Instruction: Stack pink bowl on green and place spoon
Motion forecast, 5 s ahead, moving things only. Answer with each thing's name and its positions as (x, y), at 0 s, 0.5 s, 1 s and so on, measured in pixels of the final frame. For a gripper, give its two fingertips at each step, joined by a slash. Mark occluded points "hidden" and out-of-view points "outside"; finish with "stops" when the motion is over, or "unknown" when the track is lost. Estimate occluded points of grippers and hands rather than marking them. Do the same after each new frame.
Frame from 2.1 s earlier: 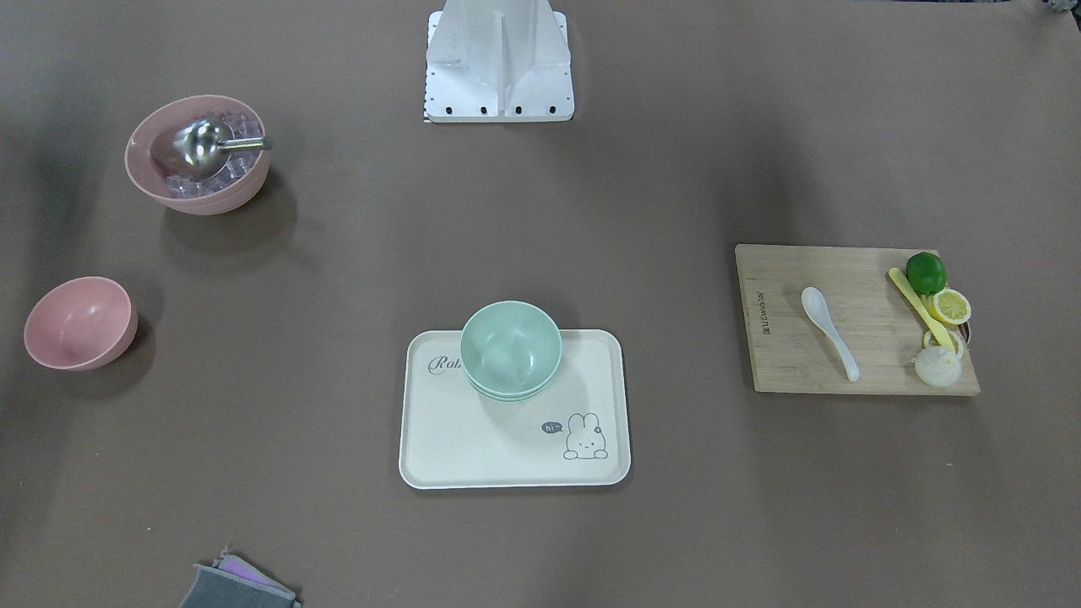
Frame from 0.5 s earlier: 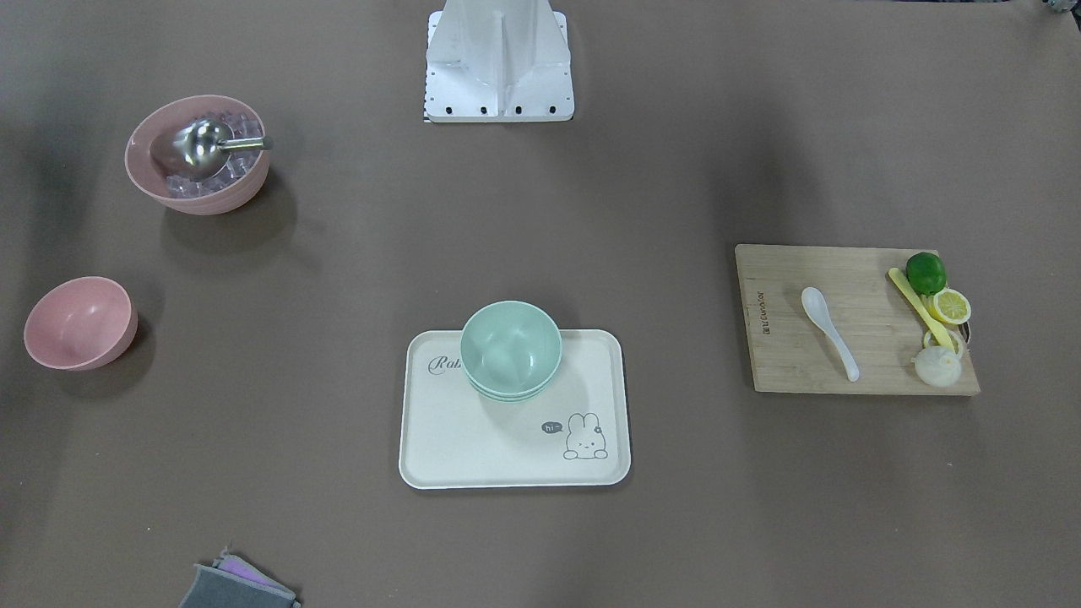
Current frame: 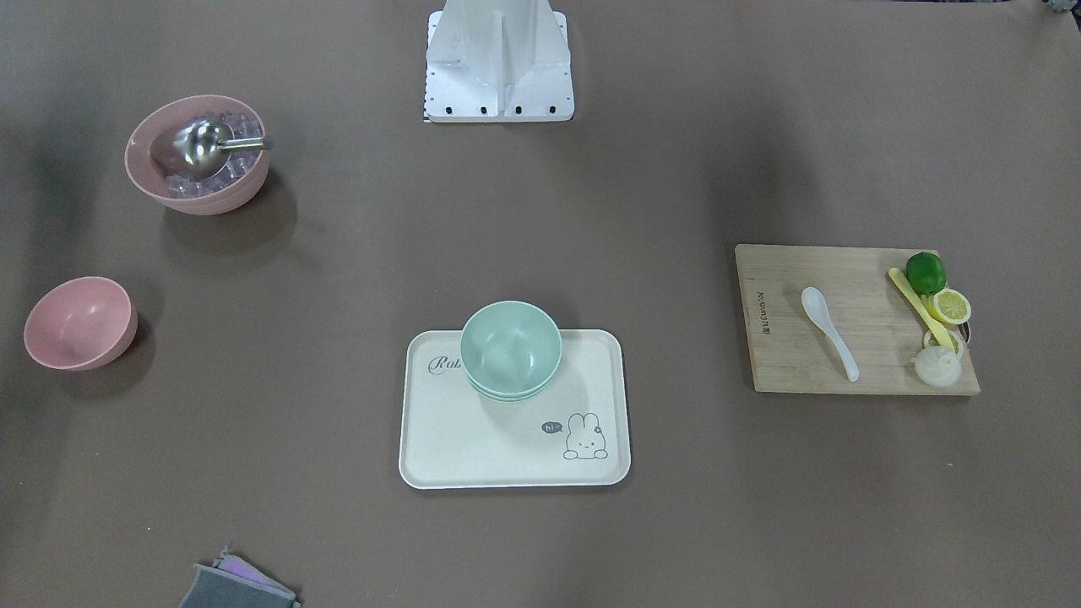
small pink bowl: (81, 324) (81, 324) (81, 324) (95, 332) (112, 343) (128, 353) (222, 343) (335, 329) (448, 315) (477, 316) (485, 321)
white spoon: (828, 329) (828, 329) (828, 329) (828, 329) (828, 329) (828, 329) (828, 329) (828, 329) (828, 329) (817, 333) (804, 338)
robot's left gripper: outside outside outside outside outside/(1074, 219) (1058, 260)/(1003, 263) (966, 315)/(912, 327) (903, 334)/(855, 347) (865, 331)/(825, 341) (839, 333)/(820, 338) (829, 339)/(818, 341)
robot's right gripper: outside outside (40, 322)/outside (59, 331)/(5, 338) (46, 335)/(33, 336) (77, 349)/(74, 349) (221, 339)/(219, 339) (386, 298)/(383, 297) (426, 302)/(423, 301) (435, 306)/(432, 305) (437, 311)/(434, 310)

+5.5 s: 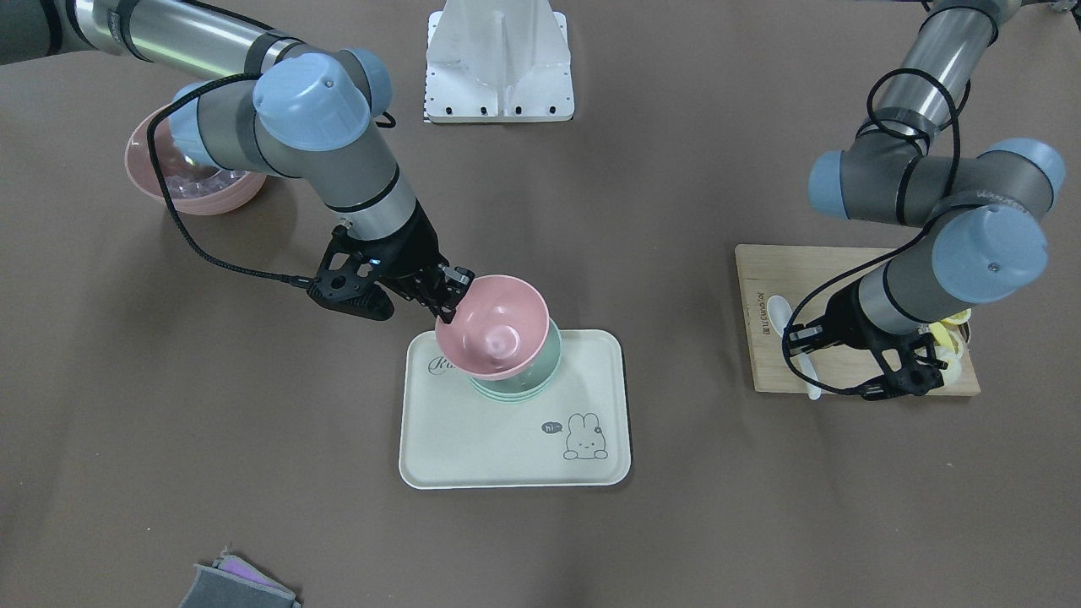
small pink bowl: (492, 326) (499, 332) (506, 338) stops
white spoon: (792, 343) (705, 342) (618, 342) (552, 343) (542, 350) (533, 358) stops
robot's left gripper: (797, 348)/(786, 350) (721, 352)/(710, 355) (625, 339)/(613, 342) (549, 350)/(536, 352) (635, 334)/(594, 334) (895, 321)/(846, 312) (1066, 305)/(1006, 289) outside/(1072, 272) outside/(1079, 264) outside/(1077, 248) outside/(1076, 244)
robot's right gripper: (450, 318)/(447, 317) (468, 324)/(466, 323) (456, 313)/(419, 307) (308, 305)/(250, 301) (239, 315)/(182, 311) (72, 335)/(8, 339) outside outside outside outside outside

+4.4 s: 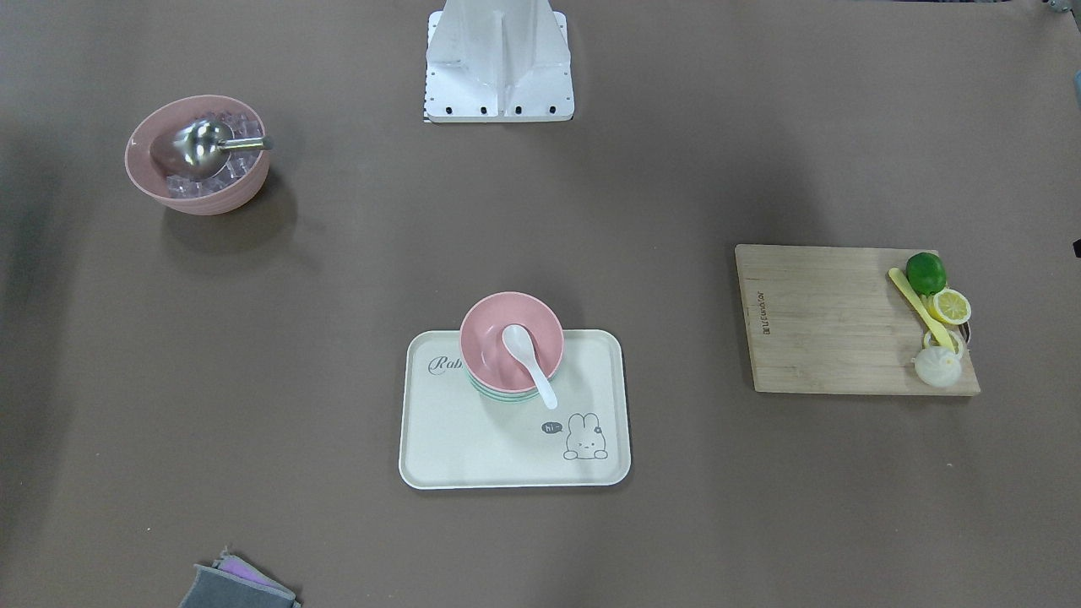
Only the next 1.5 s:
robot's left gripper: outside/(1079, 252) outside/(1075, 245) outside outside

